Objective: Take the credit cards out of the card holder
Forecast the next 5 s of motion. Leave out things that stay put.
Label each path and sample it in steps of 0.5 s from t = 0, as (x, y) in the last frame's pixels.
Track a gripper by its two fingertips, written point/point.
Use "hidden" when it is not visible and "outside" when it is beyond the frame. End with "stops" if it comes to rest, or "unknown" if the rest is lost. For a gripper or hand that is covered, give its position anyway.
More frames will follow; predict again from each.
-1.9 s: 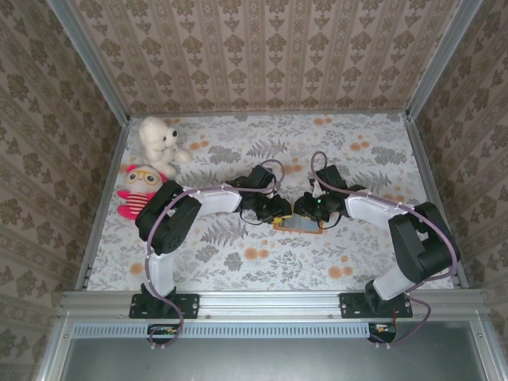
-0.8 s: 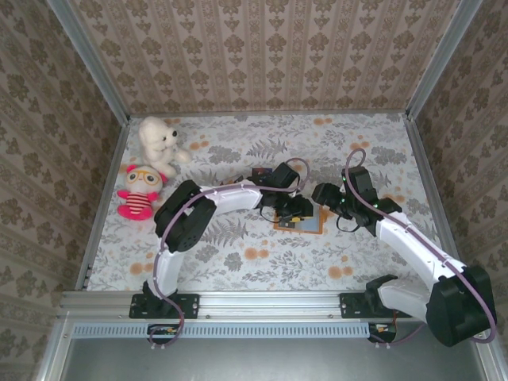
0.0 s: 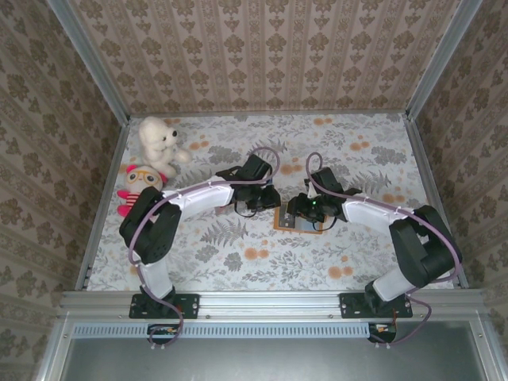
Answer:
black VIP card: (287, 216) (287, 216) (286, 216) (287, 216) (288, 216) (290, 216) (290, 215) (290, 215) (292, 214) (304, 210) (300, 191)
robot's left gripper: (273, 206)/(277, 205) (274, 212)/(277, 212) (276, 216)/(277, 216) (276, 219)/(277, 218) (275, 219)/(278, 218) (276, 218)/(278, 218) (276, 216)/(279, 215) (275, 219)/(277, 219) (275, 219)/(277, 219) (274, 219)/(277, 219) (271, 192)/(286, 188)
robot's right gripper: (288, 211)/(296, 214) (292, 213)/(296, 215) (292, 216)/(296, 217) (293, 216)/(294, 216) (298, 214)/(298, 214) (297, 215)/(301, 217) (293, 216)/(297, 218) (295, 216)/(295, 217) (300, 214)/(300, 214) (310, 209)/(310, 209) (307, 192)/(307, 192)

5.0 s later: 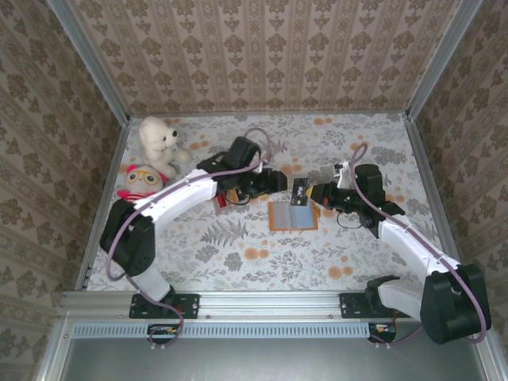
black VIP card: (300, 191) (287, 181) (276, 177) (271, 174) (257, 177) (244, 180) (238, 184) stops
robot's left gripper: (271, 193)/(286, 189) (271, 184)/(281, 177) (275, 174)/(276, 173) (271, 168)/(271, 168) (228, 187)/(242, 179) (181, 205)/(205, 192) (175, 211)/(200, 198) (177, 211)/(202, 198) (179, 212)/(203, 199) (180, 212)/(204, 199) (184, 211)/(207, 198)
robot's right gripper: (308, 193)/(308, 193) (295, 182)/(295, 182) (285, 178)/(285, 178) (275, 176)/(275, 178) (266, 180)/(266, 180) (243, 183)/(243, 183) (242, 185)/(242, 185) (244, 188)/(244, 188) (241, 187)/(247, 187) (270, 199)/(286, 199) (277, 216)/(301, 213)

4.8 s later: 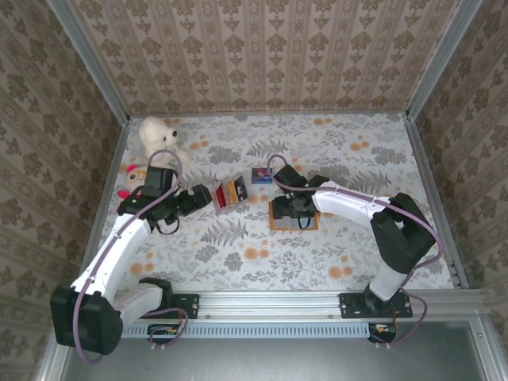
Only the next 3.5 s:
robot's left gripper: (183, 211)/(206, 198) (187, 212)/(211, 200) (191, 209)/(215, 197) (173, 202)/(199, 190) (144, 184)/(174, 174) (137, 192)/(167, 185) (147, 195)/(176, 193) (151, 187)/(179, 186)
robot's right gripper: (279, 213)/(299, 211) (272, 217)/(299, 214) (280, 215)/(298, 213) (278, 196)/(304, 197) (341, 169)/(372, 177) (357, 184)/(387, 189) (353, 180)/(383, 183) (345, 177)/(373, 178)

